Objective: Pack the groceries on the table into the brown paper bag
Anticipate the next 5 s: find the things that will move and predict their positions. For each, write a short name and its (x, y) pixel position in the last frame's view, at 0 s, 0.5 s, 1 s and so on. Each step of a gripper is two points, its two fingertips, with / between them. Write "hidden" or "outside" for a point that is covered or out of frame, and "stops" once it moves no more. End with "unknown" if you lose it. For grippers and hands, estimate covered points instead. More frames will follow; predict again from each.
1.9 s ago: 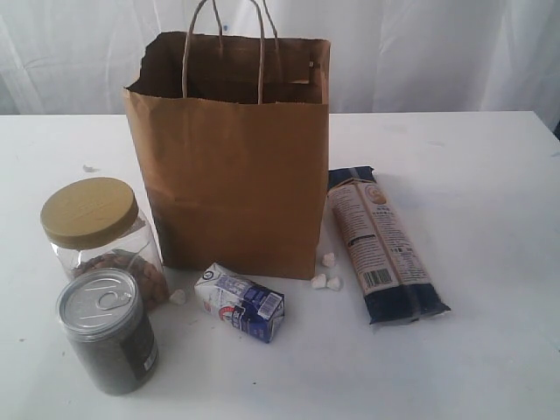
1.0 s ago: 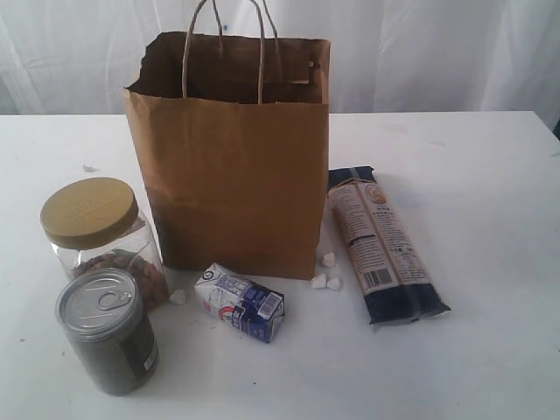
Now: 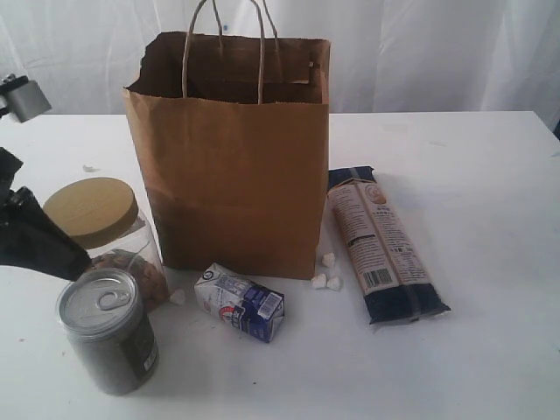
dark can with silver pull-tab lid: (109, 331) (109, 331) (108, 331) (108, 330) (108, 330) (108, 330) (106, 332) (93, 290) (86, 156) (106, 6) (144, 12)
robot's left gripper: (91, 202)/(97, 205) (88, 227)/(135, 257) (75, 207)/(126, 242) (79, 200)/(127, 248) (100, 191)/(138, 262) (119, 208)/(157, 273) (122, 216)/(152, 269) (110, 240)/(136, 296) outside outside outside

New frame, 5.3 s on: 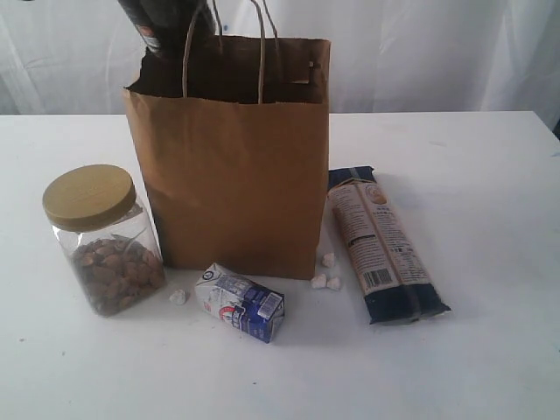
dark can with silver pull-tab lid: (167, 16) (197, 45) (198, 57) (199, 68) (199, 84) (199, 107) hidden hidden hidden hidden hidden
robot's left gripper: outside outside outside outside outside outside/(248, 2) outside/(250, 2) outside outside outside/(22, 104) (2, 129)/(86, 189)

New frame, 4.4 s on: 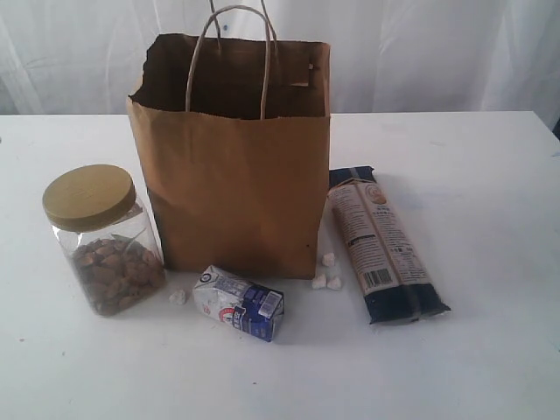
robot's left gripper: outside/(20, 58) outside/(67, 190) (50, 104)/(132, 158) (49, 71)/(133, 107) (93, 88)/(162, 124) (90, 77)/(159, 117) (93, 78)/(161, 117) (95, 77)/(160, 117) (93, 80)/(154, 126) (95, 86)/(152, 134) (93, 88)/(148, 134)

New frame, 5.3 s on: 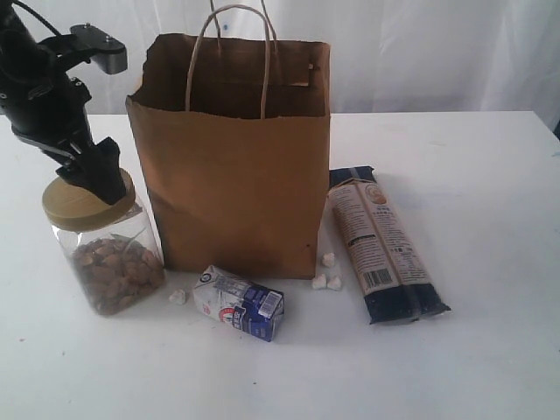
clear almond jar with gold lid: (104, 239) (104, 239) (104, 239) (104, 239) (104, 239) (104, 239) (104, 239) (93, 228) (66, 158) (115, 62) hidden
robot's left gripper: (93, 90)/(147, 130) (96, 91)/(150, 131) (96, 91)/(150, 131) (91, 96)/(145, 137) (97, 94)/(143, 141) (107, 116)/(150, 162) (107, 118)/(149, 163) (105, 120)/(146, 165) (19, 22)/(91, 69) outside outside

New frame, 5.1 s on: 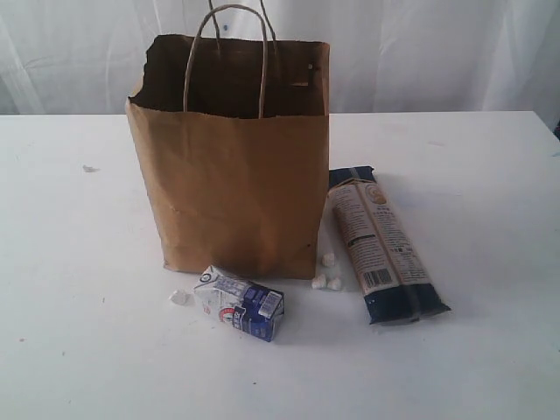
clear almond jar with gold lid: hidden (278, 3) (241, 14) (225, 38) (208, 57) (202, 63) (203, 62) (205, 71) (209, 96) (210, 101) (210, 101)

